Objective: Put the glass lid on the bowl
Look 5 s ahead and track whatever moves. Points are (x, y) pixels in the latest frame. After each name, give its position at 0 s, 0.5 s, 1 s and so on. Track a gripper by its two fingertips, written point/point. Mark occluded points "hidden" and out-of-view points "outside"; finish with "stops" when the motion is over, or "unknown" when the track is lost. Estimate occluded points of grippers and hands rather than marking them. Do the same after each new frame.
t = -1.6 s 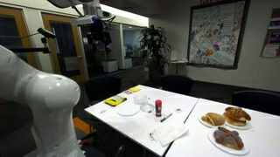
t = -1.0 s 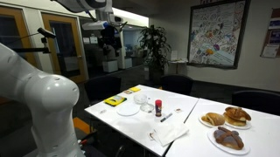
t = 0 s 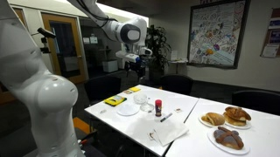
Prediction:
gripper: (140, 82)/(129, 78) (145, 83)/(134, 79) (152, 89)/(142, 86) (153, 95)/(143, 91) (157, 97)/(147, 94) (156, 96)/(147, 93) (153, 96)/(143, 93) (155, 100)/(146, 98) (154, 101)/(145, 99) (153, 104)/(144, 102) (151, 106)/(145, 104)

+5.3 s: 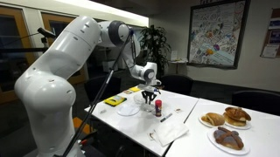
glass lid: (147, 107) (147, 106) (148, 105) (149, 98) (149, 93) (145, 94) (141, 95) (139, 95) (139, 93) stops
gripper: (150, 104)/(147, 103) (149, 102)/(148, 102) (150, 102)/(148, 101) (153, 93)/(151, 93) (149, 89)/(147, 89) (144, 91)/(142, 91) (142, 92)/(140, 92) (140, 91)/(139, 91) (140, 89)/(138, 89) (138, 87)/(136, 88) (138, 90)/(136, 90)

